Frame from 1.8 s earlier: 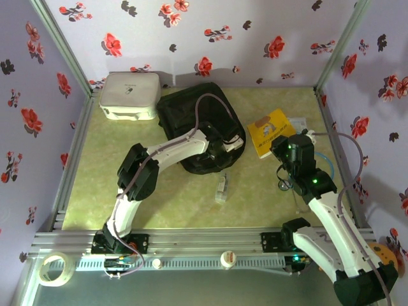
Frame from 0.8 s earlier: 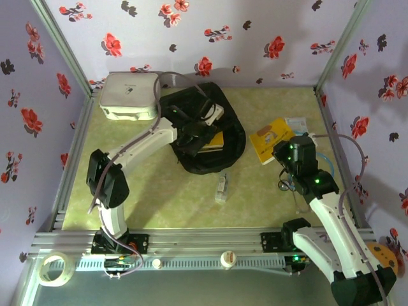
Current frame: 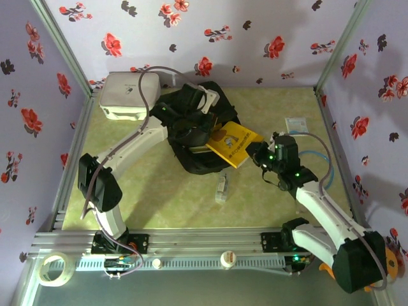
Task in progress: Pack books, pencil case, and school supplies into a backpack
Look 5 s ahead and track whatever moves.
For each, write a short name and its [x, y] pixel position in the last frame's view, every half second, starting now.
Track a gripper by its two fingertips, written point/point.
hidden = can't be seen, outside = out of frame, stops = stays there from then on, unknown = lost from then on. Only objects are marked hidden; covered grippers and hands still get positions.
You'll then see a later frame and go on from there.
yellow picture book: [235, 145] [226, 141] [213, 135] [204, 132] [203, 132] [204, 131] hidden hidden hidden hidden hidden
left gripper: [212, 128]/[210, 129] [216, 124]/[215, 125] [216, 120]/[215, 121] [213, 117]/[211, 119] [215, 116]/[214, 123] [204, 120]/[203, 130] [174, 130]/[176, 137] [173, 140]/[174, 143] [175, 138]/[177, 142] stops
right gripper: [247, 149]/[247, 152] [236, 144]/[236, 147] [224, 138]/[224, 141] [214, 132]/[214, 136] [230, 131]/[229, 136] [245, 134]/[241, 141] [244, 141]/[239, 148] [237, 138]/[231, 146] [228, 143]/[223, 150] [224, 147]/[221, 154] [224, 149]/[221, 155]

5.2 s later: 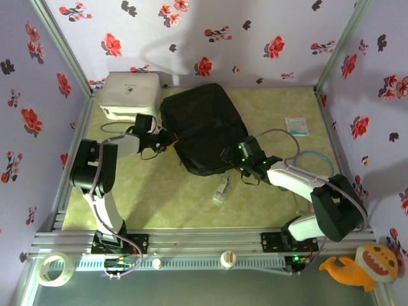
black backpack: [205, 129] [205, 128] [207, 127] [209, 124] [211, 123] stops
left gripper: [176, 137]/[178, 141] [176, 138]/[177, 141] [180, 136]/[181, 138] [187, 130]/[187, 132] [190, 128]/[192, 130] [191, 129]/[192, 131] [192, 129]/[193, 131] [193, 129]/[194, 131] [194, 130]/[195, 132] [193, 130]/[194, 132] [186, 126]/[188, 131]
right gripper: [224, 150]/[221, 156] [224, 153]/[222, 157] [226, 151]/[224, 155] [231, 143]/[228, 150] [208, 149]/[205, 156] [197, 148]/[194, 155] [201, 149]/[199, 152] [212, 157]/[211, 159] [228, 162]/[227, 164] [231, 161]/[230, 165] [217, 155]/[217, 162]

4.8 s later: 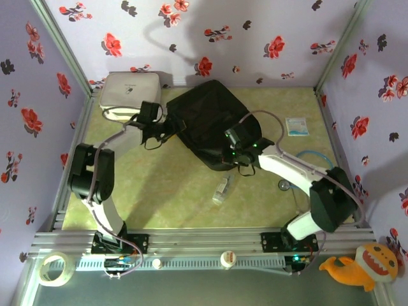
black backpack: [214, 124] [211, 124] [208, 124] [209, 123] [210, 123] [209, 120] [206, 119] stops
left gripper: [184, 122]/[186, 128] [189, 131]/[191, 136] [192, 138]/[195, 143] [193, 144]/[194, 146] [196, 144]/[197, 146] [194, 135]/[195, 139] [181, 126]/[183, 133] [178, 134]/[180, 140] [183, 139]/[184, 142] [185, 141]/[186, 143] [185, 142]/[186, 143]
right gripper: [222, 155]/[222, 163] [209, 155]/[209, 161] [201, 156]/[201, 161] [215, 159]/[215, 162] [226, 157]/[226, 159] [224, 153]/[224, 157] [202, 151]/[202, 156] [190, 149]/[190, 156] [191, 152]/[191, 156] [206, 153]/[206, 156] [220, 153]/[220, 156]

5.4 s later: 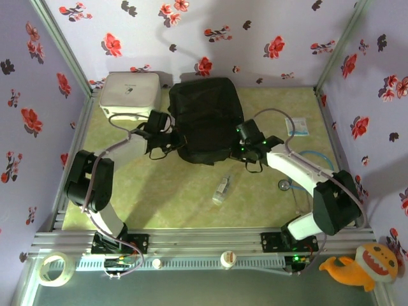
black backpack: [207, 120] [198, 126] [198, 126] [198, 126] [198, 126] [199, 128] [200, 131] [202, 136] [202, 136] [199, 137] [196, 140]
left gripper: [186, 142]/[187, 143] [159, 131]/[161, 138] [168, 143]/[171, 150] [169, 147]/[172, 151] [171, 150]/[172, 152] [174, 155]/[175, 157] [175, 161]/[175, 163] [184, 164]/[186, 171] [199, 133]/[199, 142] [207, 135]/[203, 139] [212, 139]/[205, 139]
right gripper: [230, 152]/[230, 156] [194, 154]/[194, 160] [191, 157]/[192, 162] [204, 157]/[205, 160] [217, 156]/[217, 159] [225, 147]/[225, 150] [233, 140]/[233, 143] [229, 142]/[229, 150] [234, 123]/[232, 131] [230, 126]/[228, 133] [227, 130]/[225, 136]

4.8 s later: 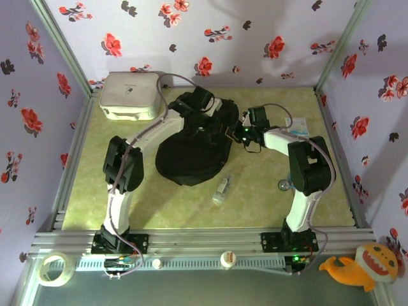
black backpack: [197, 138] [195, 142] [193, 144] stops
left gripper: [212, 136]/[206, 137] [211, 143]/[205, 143] [210, 146]/[205, 146] [207, 148]/[204, 148] [204, 146]/[202, 146] [202, 143]/[201, 143] [188, 137]/[186, 137] [169, 130]/[167, 131] [162, 130]/[158, 134] [158, 139]/[157, 147] [159, 142]/[159, 150]
right gripper: [228, 128]/[226, 135] [224, 134]/[223, 138] [223, 137]/[221, 139] [222, 137]/[221, 140] [222, 138]/[221, 141] [222, 139]/[221, 142] [223, 140]/[221, 142] [223, 140]/[222, 143] [222, 133]/[221, 139] [218, 169]/[218, 179] [217, 184]/[224, 190]

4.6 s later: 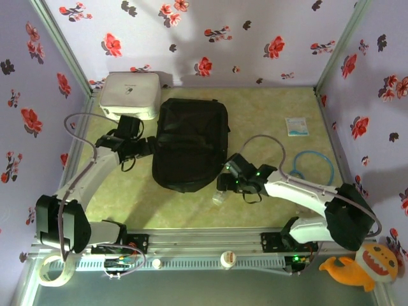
black backpack: [191, 144] [191, 144] [191, 144] [191, 144] [193, 145] [203, 143] stops
clear plastic pencil case: [222, 189] [225, 189] [227, 187] [231, 181] [242, 171] [242, 162] [225, 154] [217, 149] [215, 145] [212, 135] [212, 127]
left gripper: [157, 142]/[157, 150] [159, 142]/[159, 150] [161, 142]/[161, 151] [168, 146]/[169, 154] [185, 159]/[186, 166] [215, 166]/[217, 174] [203, 133]/[207, 142] [208, 133]/[210, 143] [211, 135]/[212, 140] [207, 126]/[210, 130] [206, 118]/[209, 122]
right gripper: [217, 178]/[217, 189] [217, 185]/[226, 191] [219, 191]/[233, 192] [225, 188]/[235, 188] [235, 177]/[246, 177] [235, 167]/[245, 167] [219, 159]/[229, 158] [212, 154]/[221, 153] [210, 151]/[220, 150] [215, 140]/[227, 148] [216, 131]/[228, 143]

